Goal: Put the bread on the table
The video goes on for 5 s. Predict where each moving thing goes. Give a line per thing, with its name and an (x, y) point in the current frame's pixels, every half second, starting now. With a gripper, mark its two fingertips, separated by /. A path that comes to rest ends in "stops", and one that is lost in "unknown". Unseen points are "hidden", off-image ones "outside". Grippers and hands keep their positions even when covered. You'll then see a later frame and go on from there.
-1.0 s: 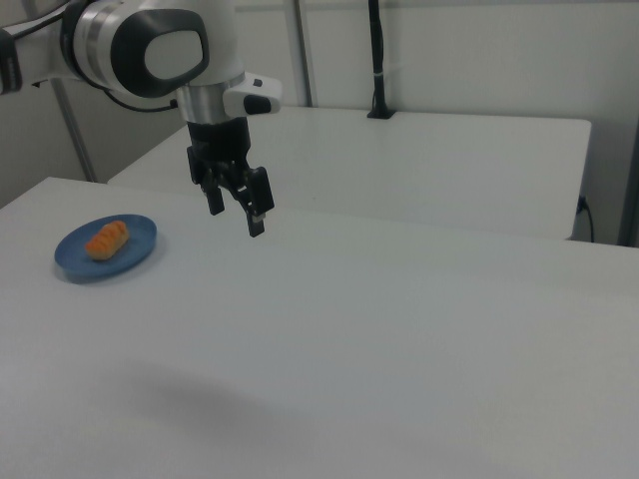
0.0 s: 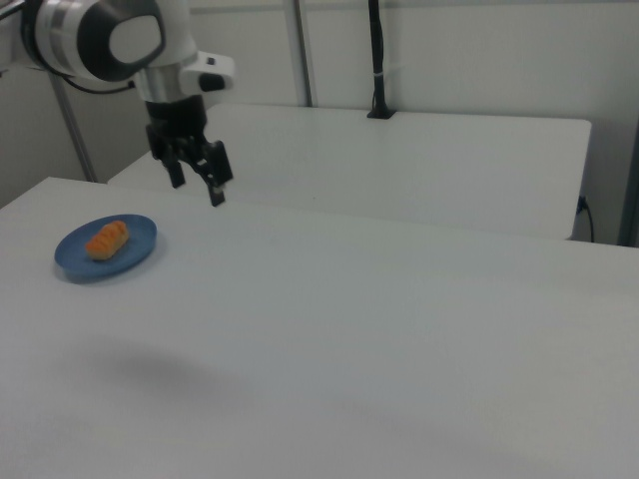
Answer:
bread roll: (107, 241) (107, 241) (107, 241) (107, 241) (107, 236) (108, 229) (109, 221) (118, 194) (131, 173) (171, 239) (200, 292)
gripper: (219, 204)/(183, 188) (147, 180)/(116, 161) (129, 214)/(100, 198) (122, 235)/(93, 224) (121, 241)/(91, 232) (118, 249)/(103, 245) (116, 234)/(110, 233) (115, 194)/(110, 192) (139, 180)/(133, 178) (178, 243)/(172, 242) (213, 314)/(205, 312)

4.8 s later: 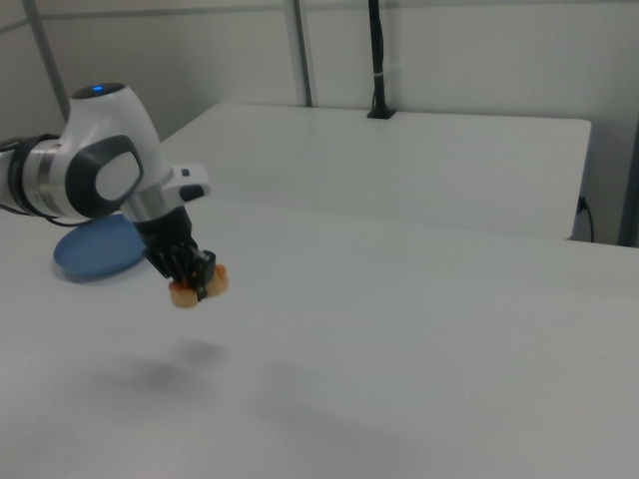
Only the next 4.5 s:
bread roll: (199, 285) (202, 306) (204, 326) (207, 347) (208, 369) (208, 375) (208, 381) stops
gripper: (204, 299)/(197, 297) (214, 335)/(207, 333) (212, 352)/(205, 350) (213, 363)/(205, 361) (214, 384)/(203, 381) (231, 385)/(189, 376) (226, 393)/(183, 383) (225, 391)/(187, 377) (232, 296)/(193, 284) (220, 229)/(179, 215)

